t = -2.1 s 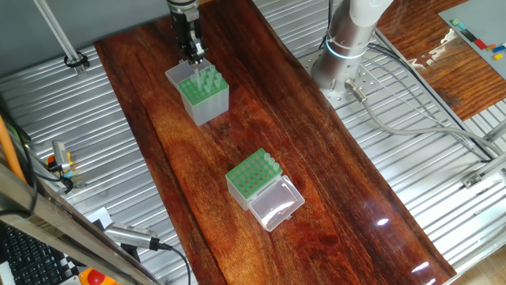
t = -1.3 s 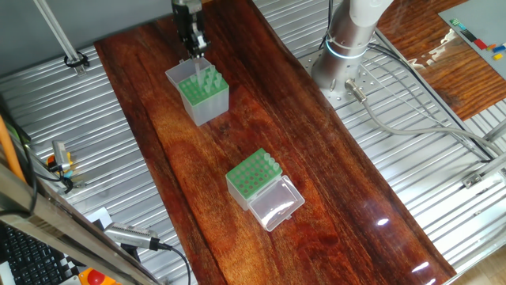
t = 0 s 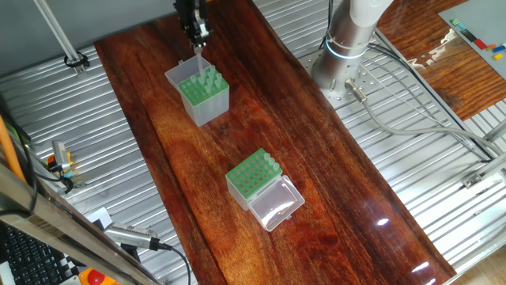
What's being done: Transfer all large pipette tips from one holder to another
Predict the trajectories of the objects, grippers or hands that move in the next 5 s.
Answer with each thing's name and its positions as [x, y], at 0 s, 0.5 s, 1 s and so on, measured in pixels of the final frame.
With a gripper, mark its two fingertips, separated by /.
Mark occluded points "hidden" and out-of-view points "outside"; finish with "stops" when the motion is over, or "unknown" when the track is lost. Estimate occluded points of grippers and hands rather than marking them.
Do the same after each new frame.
translucent large pipette tip: [201, 64] [201, 64] [207, 74] [214, 87] [222, 93] [235, 105] [241, 113] [246, 122] [248, 127] [250, 131] [255, 135]
gripper: [197, 50]/[196, 48] [197, 50]/[195, 48] [206, 65]/[204, 63] [213, 73]/[211, 71] [218, 78]/[216, 75] [238, 94]/[236, 92] [239, 95]/[236, 93] [247, 112]/[244, 110] [249, 117]/[246, 115] [249, 118]/[246, 116] [256, 120]/[253, 118]

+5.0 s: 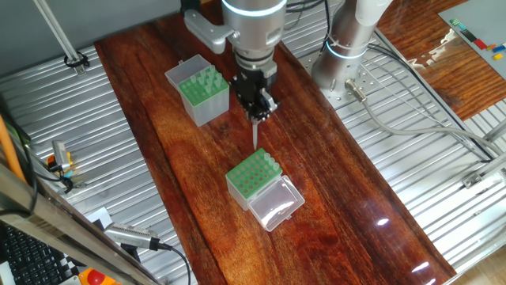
translucent large pipette tip: [255, 135] [259, 135] [261, 136] [261, 138] [262, 140] [262, 145] [263, 150] [262, 154] [260, 158] stops
gripper: [256, 120]/[253, 118] [261, 120]/[258, 118] [263, 123]/[260, 120] [263, 125]/[260, 122] [263, 127]/[260, 124] [263, 131]/[260, 129] [264, 137]/[262, 135] [264, 139]/[260, 135] [264, 139]/[255, 131] [262, 137]/[257, 132] [261, 135]/[256, 130]

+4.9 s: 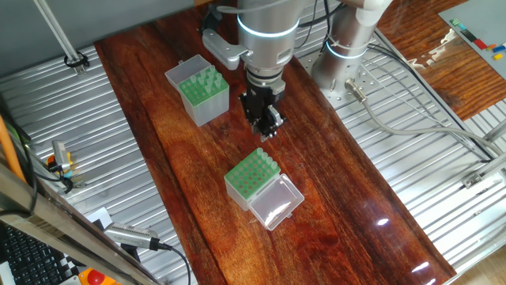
gripper: [262, 136]/[257, 131] [246, 110]/[241, 105] [242, 105]/[236, 101] [232, 94]/[227, 89] [219, 80]/[214, 75] [219, 79]/[214, 75] [210, 77]/[206, 73] [210, 81]/[205, 77] [211, 80]/[205, 78] [208, 81]/[201, 79] [207, 83]/[200, 81]

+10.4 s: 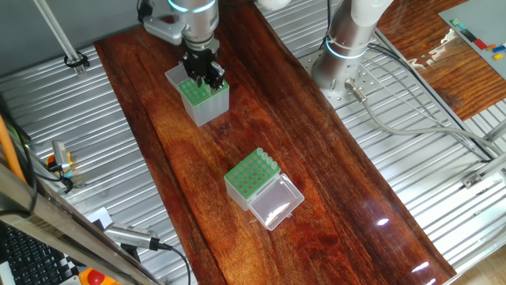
gripper: [212, 90]/[200, 85] [214, 93]/[202, 88] [214, 92]/[204, 88] [211, 90]/[207, 89] [207, 87]/[204, 86] [206, 86]/[203, 85] [206, 85]/[203, 83] [206, 82]/[203, 81] [205, 82]/[202, 80] [205, 82]/[202, 81] [206, 76]/[203, 75]

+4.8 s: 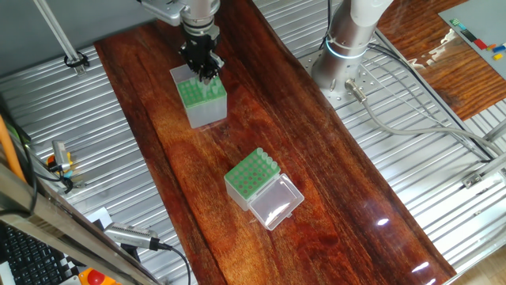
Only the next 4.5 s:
translucent large pipette tip: [206, 92] [210, 79] [211, 70] [212, 65] [213, 67] [222, 78] [228, 85] [238, 95] [248, 106] [249, 109]
gripper: [206, 81]/[203, 80] [209, 69]/[206, 67] [213, 55]/[210, 53] [212, 54]/[208, 52] [212, 53]/[209, 52] [223, 65]/[220, 63] [227, 69]/[224, 67] [239, 80]/[236, 78] [250, 90]/[247, 88] [251, 92]/[248, 90]

